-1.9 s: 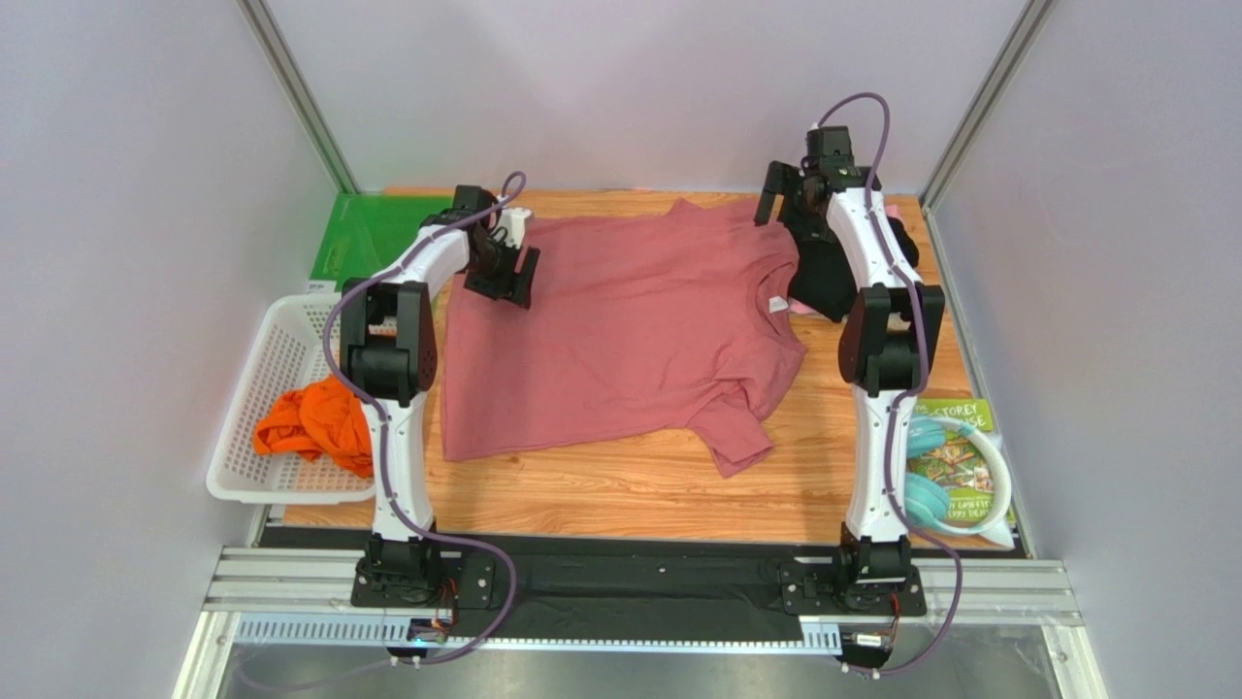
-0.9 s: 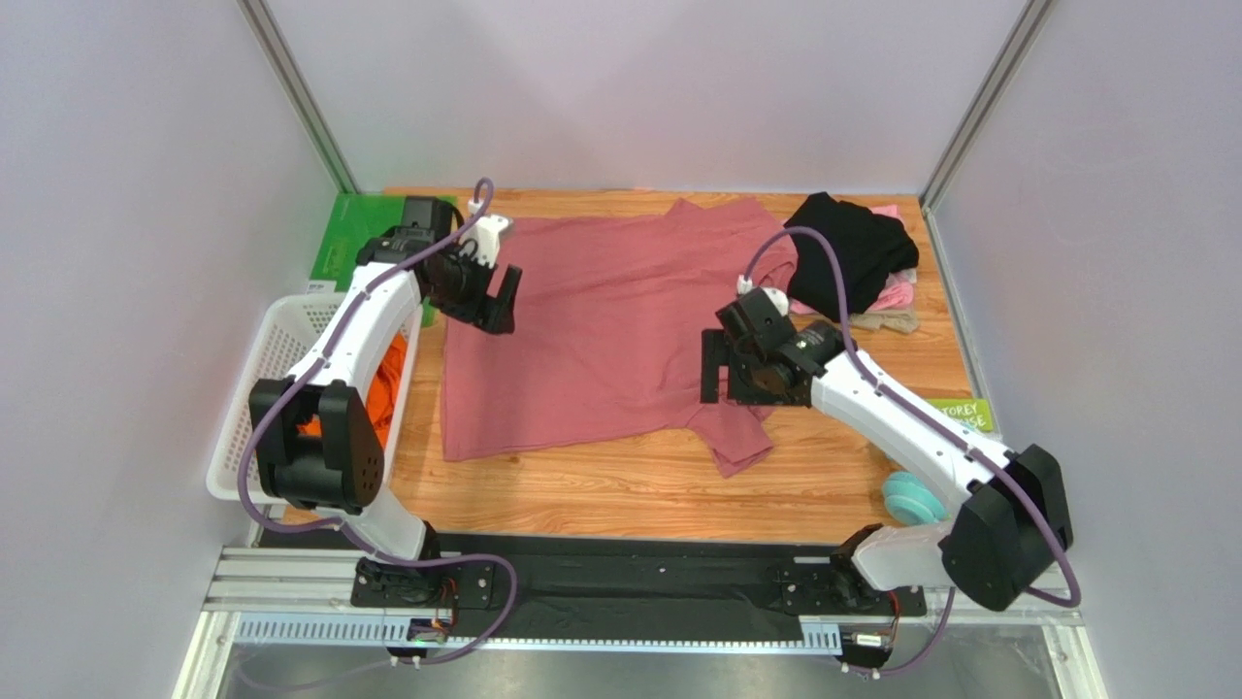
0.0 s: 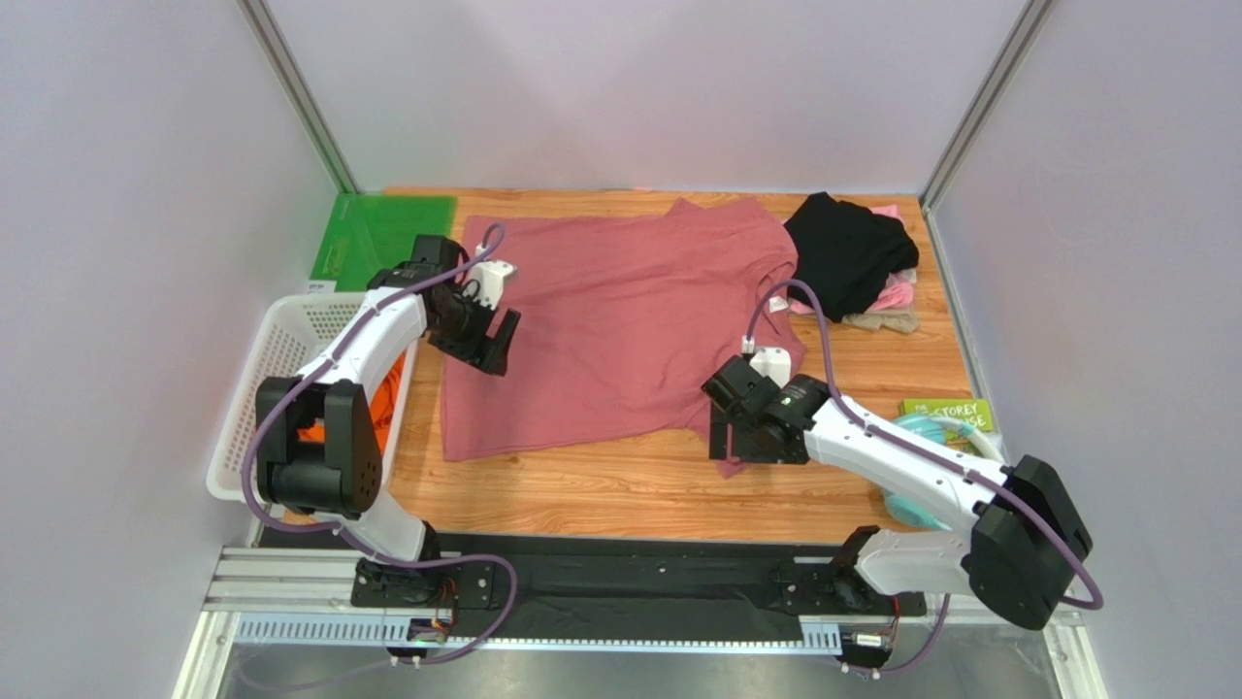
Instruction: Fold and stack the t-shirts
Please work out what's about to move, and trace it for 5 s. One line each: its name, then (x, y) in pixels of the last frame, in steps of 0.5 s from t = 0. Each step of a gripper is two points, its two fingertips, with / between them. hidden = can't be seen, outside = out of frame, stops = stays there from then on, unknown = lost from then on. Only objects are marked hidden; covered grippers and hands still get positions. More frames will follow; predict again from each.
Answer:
robot's left gripper: (470, 354)/(505, 372) (471, 354)/(505, 371) (470, 354)/(505, 372) (470, 365)/(504, 381) (471, 370)/(504, 385) (473, 372)/(504, 386) (474, 369)/(504, 383) (474, 371)/(504, 385) (474, 369)/(504, 383) (474, 371)/(504, 384) (473, 409)/(502, 421)
robot's right gripper: (726, 451)/(778, 454) (738, 437)/(770, 438) (730, 434)/(763, 436) (748, 433)/(779, 437) (754, 442)/(758, 442) (728, 470)/(728, 470) (706, 447)/(756, 448) (772, 434)/(781, 436) (757, 429)/(778, 432) (758, 427)/(766, 428) (758, 427)/(764, 428)

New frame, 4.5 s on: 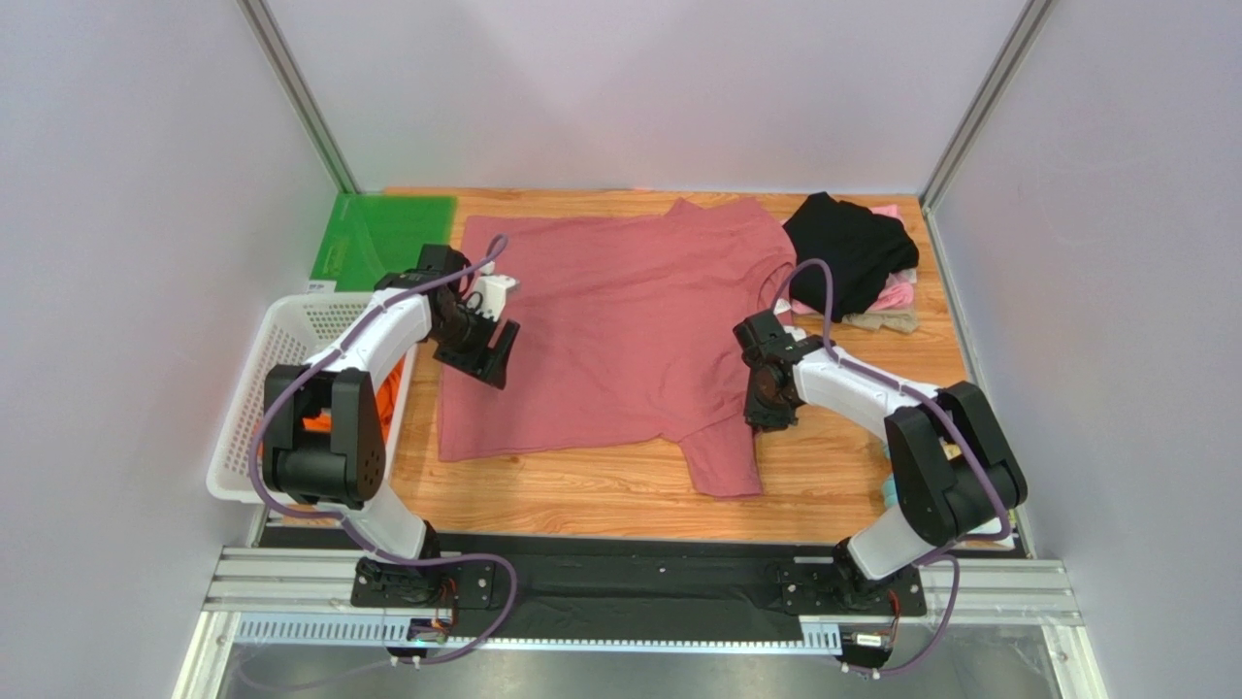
robot's left gripper: (474, 372)/(504, 386) (473, 409)/(502, 421) (465, 407)/(493, 419) (458, 400)/(486, 413) (457, 399)/(484, 413) (458, 399)/(485, 412) (457, 399)/(484, 412) (457, 399)/(484, 412) (458, 401)/(485, 414) (460, 405)/(486, 417) (455, 422)/(483, 437)
robot's right gripper: (758, 427)/(765, 428) (758, 427)/(764, 428) (767, 430)/(767, 430) (791, 436)/(791, 436) (799, 425)/(842, 444) (748, 469)/(781, 479) (737, 491)/(752, 495) (698, 440)/(699, 441) (685, 420)/(727, 422) (679, 459)/(705, 455) (678, 462)/(697, 458)

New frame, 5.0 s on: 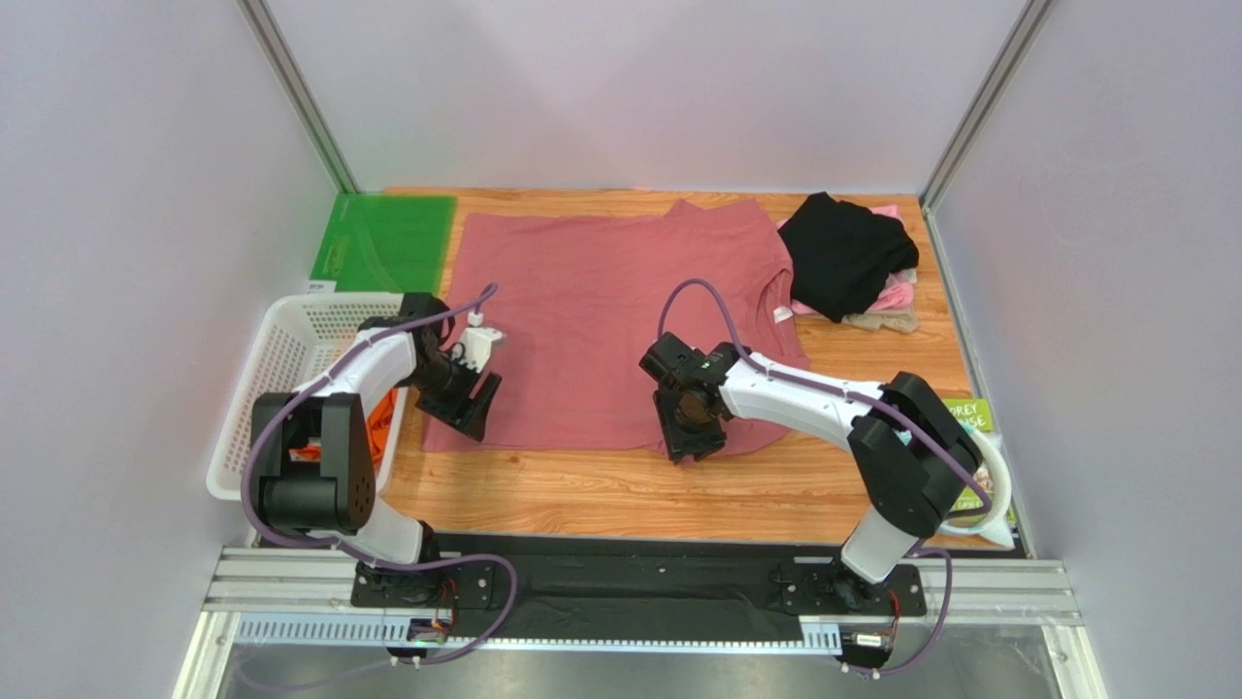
robot's left gripper: (455, 423)/(482, 438) (450, 443)/(477, 457) (436, 441)/(465, 456) (427, 451)/(457, 464) (441, 454)/(441, 454) (447, 433)/(447, 433) (447, 433)/(447, 433) (428, 460)/(443, 466) (435, 450)/(451, 460) (430, 430)/(447, 439) (426, 442)/(443, 452)
robot's right gripper: (677, 461)/(695, 457) (676, 452)/(687, 449) (675, 457)/(683, 455) (677, 457)/(683, 456) (680, 456)/(680, 456) (692, 442)/(692, 442) (715, 453)/(715, 453) (725, 457)/(725, 457) (727, 470)/(727, 470) stops

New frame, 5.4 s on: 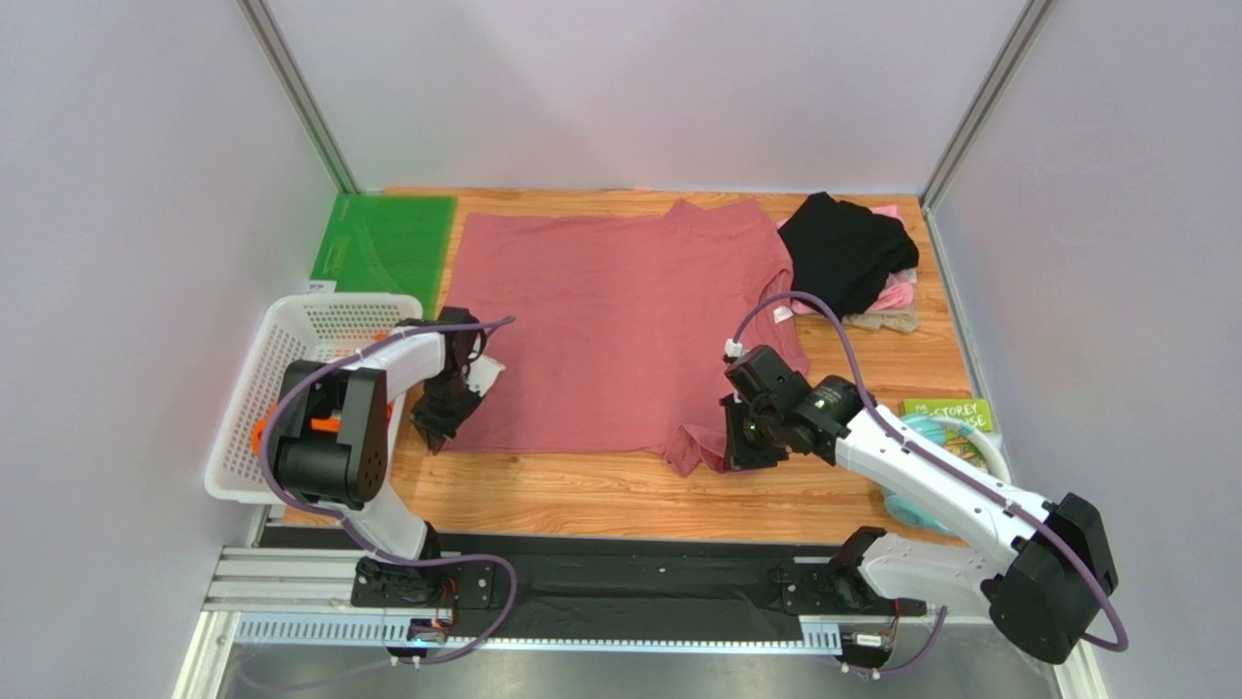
dusty red t-shirt: (619, 334) (623, 339) (626, 348) (629, 361) stops
robot's right gripper: (728, 467)/(728, 467) (749, 475)/(749, 475) (780, 509)/(780, 509) (778, 508)/(778, 508) (766, 505)/(786, 507) (766, 524)/(796, 531) (755, 530)/(782, 541) (765, 529)/(801, 545) (782, 549)/(796, 555) (780, 538)/(780, 538) (778, 527)/(778, 527)

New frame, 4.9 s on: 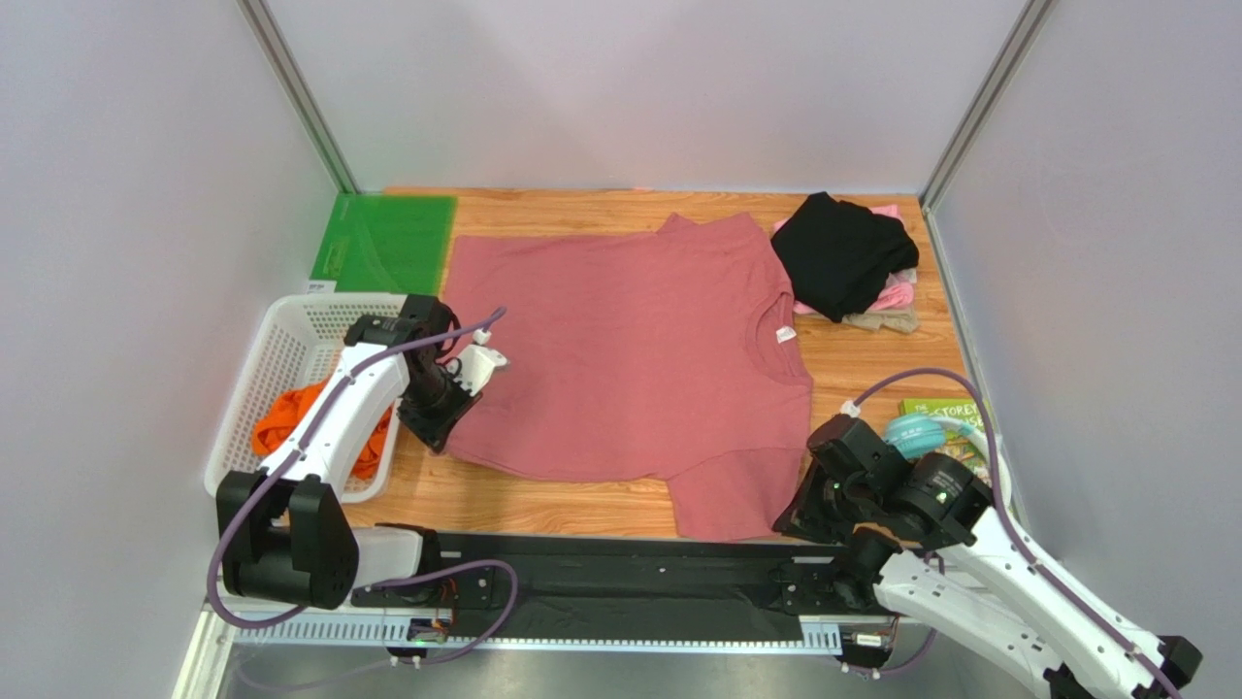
dusty red t-shirt: (631, 367) (628, 368) (625, 354) (625, 337) (625, 331) (625, 328) (625, 328) (625, 328) (624, 331) (621, 350) (619, 359)
robot's left gripper: (440, 450)/(440, 450) (434, 463)/(434, 463) (455, 375)/(455, 375) (457, 359)/(457, 359) (454, 352)/(454, 352) (439, 319)/(453, 331) (488, 345)/(498, 356) (488, 378)/(498, 387) (485, 387)/(493, 395) (477, 422)/(483, 429) (483, 402)/(490, 409)
robot's right gripper: (779, 529)/(779, 529) (774, 518)/(774, 518) (785, 426)/(785, 426) (788, 354)/(788, 354) (754, 271)/(754, 271) (758, 285)/(779, 297) (741, 336)/(760, 348) (736, 376)/(750, 384) (754, 388)/(760, 391) (793, 429)/(798, 432) (789, 384)/(795, 387)

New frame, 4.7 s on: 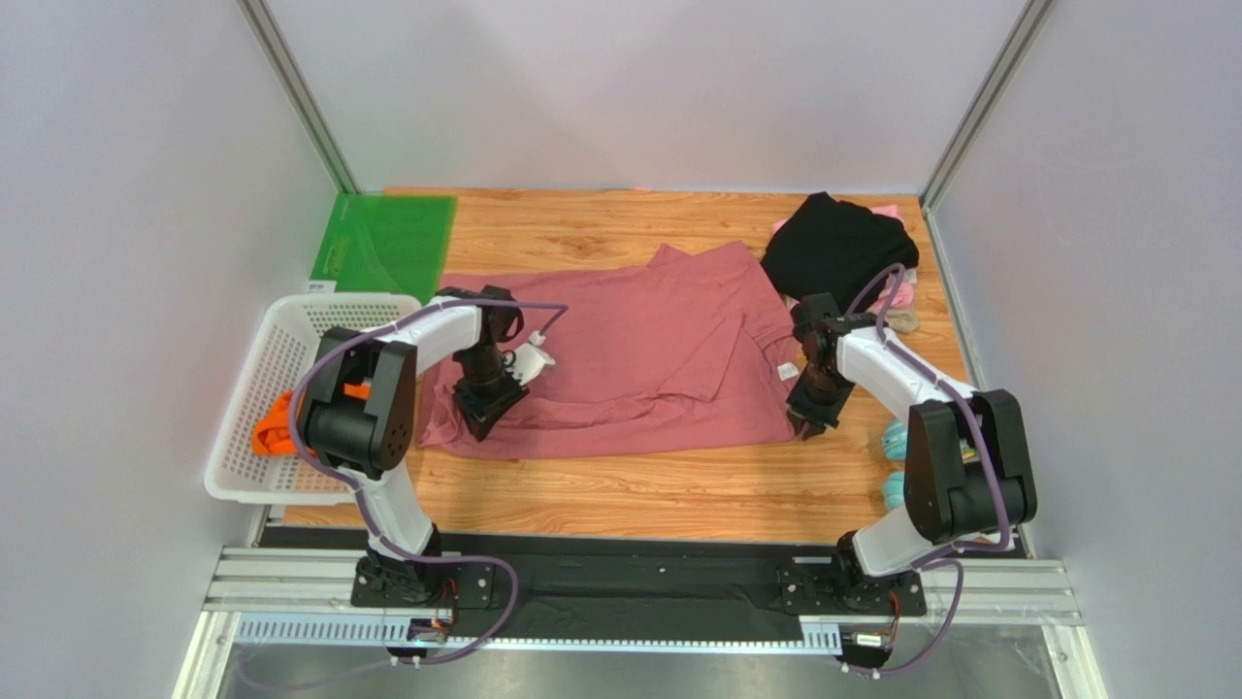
dusty red t-shirt: (619, 359) (619, 359) (619, 359) (632, 364) (648, 371) stops
robot's left gripper: (476, 432)/(482, 439) (486, 391)/(492, 397) (485, 394)/(491, 401) (480, 388)/(491, 399) (479, 408)/(489, 418) (458, 393)/(468, 402) (460, 393)/(467, 399) (465, 391)/(465, 391) (464, 391)/(464, 391) (464, 390)/(464, 390) (459, 374)/(459, 374)
robot's right gripper: (801, 433)/(806, 435) (767, 355)/(772, 359) (757, 373)/(762, 375) (782, 387)/(786, 389) (805, 384)/(810, 387) (741, 371)/(752, 375) (722, 396)/(738, 401) (728, 410)/(746, 416) (727, 416)/(748, 423) (737, 420)/(738, 420) (730, 373)/(731, 373)

